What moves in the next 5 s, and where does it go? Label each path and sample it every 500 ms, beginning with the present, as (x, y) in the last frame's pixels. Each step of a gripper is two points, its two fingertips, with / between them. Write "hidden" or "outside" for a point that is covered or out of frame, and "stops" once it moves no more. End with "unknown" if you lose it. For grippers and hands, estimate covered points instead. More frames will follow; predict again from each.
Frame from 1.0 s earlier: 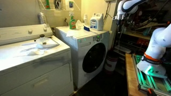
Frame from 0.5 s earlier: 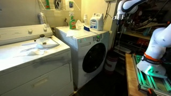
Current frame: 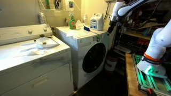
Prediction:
gripper: (110, 34)/(108, 36) (108, 37)/(104, 39) (106, 37)/(103, 39) (103, 37)/(99, 40) (101, 39)/(98, 41) (100, 40)/(98, 41) (100, 40)/(98, 41) (100, 41)/(98, 41) (100, 41)/(98, 41) (102, 40)/(100, 39) (107, 37)/(105, 38)

